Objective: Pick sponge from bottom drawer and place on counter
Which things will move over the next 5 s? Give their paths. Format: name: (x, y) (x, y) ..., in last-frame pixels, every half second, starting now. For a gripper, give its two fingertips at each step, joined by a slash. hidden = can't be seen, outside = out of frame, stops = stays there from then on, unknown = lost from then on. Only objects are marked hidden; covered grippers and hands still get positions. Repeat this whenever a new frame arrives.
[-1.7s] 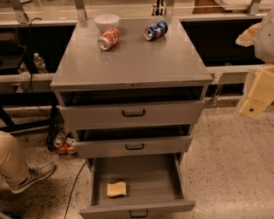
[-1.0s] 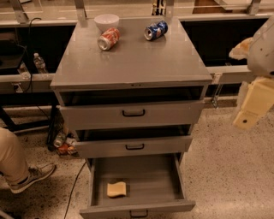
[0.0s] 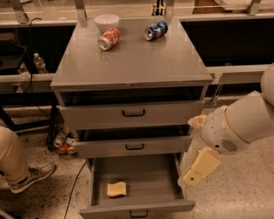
robot gripper: (180, 184)/(189, 122) (180, 185)/(190, 125) (177, 190)/(188, 135) (171, 194)/(179, 144) (165, 197)/(171, 150) (161, 198)/(166, 154) (161, 198)/(167, 155) (160, 196)/(167, 157) (156, 198)/(162, 164) (152, 200)/(158, 169) (148, 198)/(153, 166)

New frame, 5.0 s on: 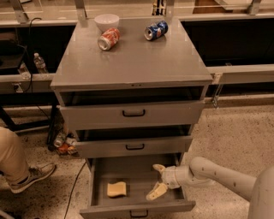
robot gripper: (148, 198)/(153, 166) (140, 195)/(145, 163) (136, 195)/(139, 163) (133, 195)/(135, 163) (129, 196)/(133, 165) (126, 199)/(130, 168) (122, 201)/(128, 171) (122, 201)/(127, 172) (120, 202)/(125, 173) (118, 201)/(121, 176) (116, 195)/(119, 180)

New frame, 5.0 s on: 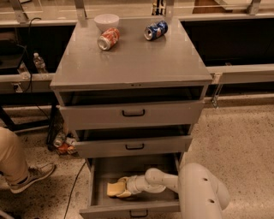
yellow sponge: (116, 189) (118, 185) (121, 182) (124, 179) (128, 177) (133, 176) (138, 173) (142, 170) (148, 161) (156, 150) (161, 142)
robot gripper: (116, 195)/(119, 180) (119, 192)/(120, 177) (122, 189)/(123, 174) (125, 186)/(126, 171) (129, 185)/(130, 169) (133, 184)/(135, 168) (138, 182)/(141, 165) (142, 179)/(146, 162) (147, 169)/(153, 153) (154, 158)/(162, 142) (159, 151)/(167, 135)

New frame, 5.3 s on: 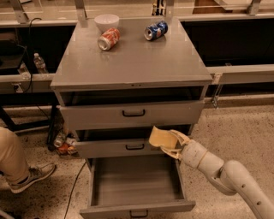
yellow sponge: (164, 139) (170, 125) (173, 111) (171, 101) (169, 98) (178, 101) (186, 104) (188, 82) (186, 70) (185, 66) (182, 51)
robot gripper: (161, 148)/(170, 131) (168, 134)/(176, 117) (171, 121)/(179, 101) (170, 110)/(176, 91) (168, 107)/(172, 88) (176, 111)/(182, 91) (184, 114)/(191, 94) (185, 94)/(193, 71) (184, 81)/(191, 57) (183, 77)/(191, 53) (180, 63)/(188, 39)

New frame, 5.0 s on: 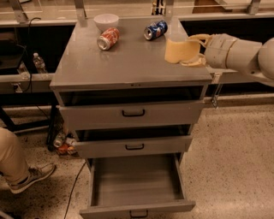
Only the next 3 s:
yellow sponge: (182, 51) (178, 48) (173, 50) (173, 52) (172, 52) (170, 57) (168, 61)
robot gripper: (180, 63)/(188, 39) (176, 58)/(182, 36) (173, 57)/(178, 37) (172, 59)/(177, 39) (171, 59)/(176, 39) (171, 64)/(179, 32) (171, 68)/(182, 25)

